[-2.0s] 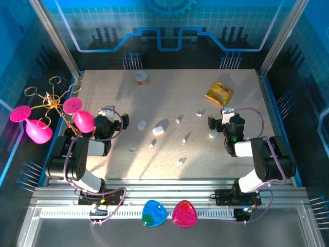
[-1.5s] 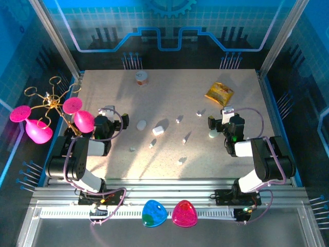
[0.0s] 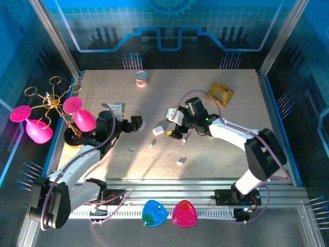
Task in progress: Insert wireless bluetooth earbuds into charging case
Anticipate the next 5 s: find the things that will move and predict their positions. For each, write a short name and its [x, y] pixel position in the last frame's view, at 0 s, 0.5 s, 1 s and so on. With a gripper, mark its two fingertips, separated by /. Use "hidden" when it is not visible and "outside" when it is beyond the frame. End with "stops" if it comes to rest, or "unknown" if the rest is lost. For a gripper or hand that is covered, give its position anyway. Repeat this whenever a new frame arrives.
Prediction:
white earbud charging case: [158, 131] [158, 131] [158, 131] [160, 131] [165, 126] [168, 119] [168, 119] [172, 119] [174, 122] stops
left gripper: [139, 117]/[138, 121] [139, 117]/[137, 122] [138, 118]/[137, 123] [141, 117]/[139, 123] [153, 116]/[150, 123] [167, 120]/[161, 126] [168, 120]/[164, 124] [171, 121]/[169, 119] [172, 125]/[171, 119] [173, 127]/[172, 120] [173, 128]/[172, 119]
right gripper: [168, 134]/[168, 120] [164, 137]/[162, 123] [160, 139]/[158, 126] [162, 136]/[160, 127] [167, 131]/[167, 123] [169, 125]/[170, 118] [169, 125]/[170, 117] [180, 127]/[185, 114] [182, 129]/[184, 118] [177, 125]/[178, 120] [174, 127]/[176, 120]

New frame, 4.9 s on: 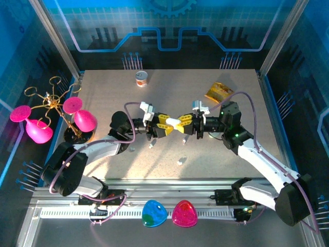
white earbud charging case: [173, 123] [173, 123] [172, 123] [170, 125] [168, 126] stops
left gripper: [173, 128]/[172, 119] [173, 127]/[171, 120] [172, 129]/[170, 121] [170, 131]/[168, 123] [168, 133]/[167, 125] stops
right gripper: [174, 127]/[176, 120] [174, 127]/[176, 120] [177, 124]/[181, 116] [182, 120]/[189, 111] [187, 119]/[195, 108] [191, 125]/[193, 118] [188, 132]/[187, 125] [182, 138]/[180, 131] [184, 142]/[179, 139] [184, 144]/[179, 142] [184, 145]/[180, 143]

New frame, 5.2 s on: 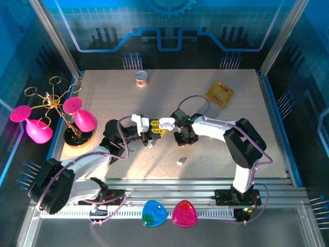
white wireless earbud: [183, 144] hidden hidden hidden hidden hidden hidden hidden [193, 146] stops
right gripper: [185, 145]/[180, 144] [184, 140]/[181, 138] [184, 136]/[182, 132] [181, 150]/[179, 147] [181, 151]/[179, 146] [191, 150]/[188, 146] [193, 148]/[188, 147] [194, 147]/[188, 147] [195, 146]/[187, 148] stops

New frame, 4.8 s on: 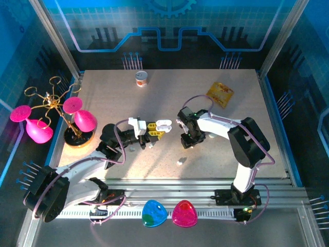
right gripper: [193, 146]/[186, 149] [193, 144]/[184, 147] [194, 144]/[184, 150] [194, 142]/[184, 148] [192, 142]/[185, 145] [191, 142]/[186, 144] [191, 142]/[186, 144] [191, 142]/[186, 143] [191, 141]/[186, 141] [190, 134]/[186, 133] [182, 129]/[180, 127]

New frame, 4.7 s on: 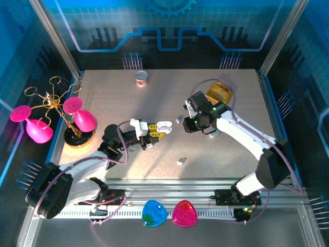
white earbud charging case: [164, 127] [164, 123] [164, 120] [163, 118] [162, 116] [162, 114] [163, 116] [164, 118] [164, 119] [164, 119] [165, 122]
white wireless earbud: hidden hidden hidden hidden hidden hidden [166, 117] [167, 120] [167, 120] [167, 120] [168, 124]
left gripper: [165, 134]/[163, 126] [166, 130]/[164, 123] [166, 126]/[164, 119] [164, 124]/[162, 117] [163, 121]/[161, 115] [164, 120]/[161, 114] [165, 122]/[162, 116] [166, 125]/[163, 118] [166, 125]/[163, 118] [166, 125]/[163, 118] [166, 129]/[164, 121]
right gripper: [190, 132]/[187, 130] [178, 128]/[176, 125] [168, 124]/[167, 120] [165, 122]/[164, 118] [163, 120]/[163, 116] [166, 119]/[167, 111] [172, 118]/[173, 110] [169, 122]/[171, 115] [168, 121]/[172, 113] [167, 121]/[173, 112] [188, 116]/[190, 109]

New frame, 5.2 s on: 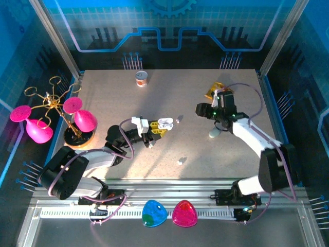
white earbud charging case: [166, 124] [164, 125] [165, 129] [166, 133] [166, 134] [166, 135] [166, 135] [166, 133] [166, 130] [168, 127] [169, 124]
white wireless earbud: [168, 126] [168, 126] [168, 131] [169, 135] [169, 136] [169, 137] [169, 137] [169, 135] [169, 132] [171, 129] [172, 127]
white wireless earbud: hidden [199, 114] [198, 116] [198, 122] [198, 125] [198, 125] [198, 125] hidden hidden hidden [169, 123]
left gripper: [167, 130]/[164, 123] [166, 131]/[163, 124] [165, 136]/[164, 128] [165, 140]/[164, 131] [165, 141]/[164, 132] [165, 141]/[165, 133] [166, 141]/[165, 133] [166, 139]/[165, 131] [166, 137]/[165, 129] [168, 133]/[167, 126] [169, 129]/[168, 123]
right gripper: [199, 114]/[199, 108] [197, 113]/[195, 108] [196, 115]/[191, 112] [195, 121]/[188, 119] [196, 123]/[191, 120] [199, 124]/[194, 121] [199, 125]/[195, 124] [199, 124]/[196, 122] [198, 122]/[195, 120] [186, 122]/[185, 120] [174, 122]/[174, 119]

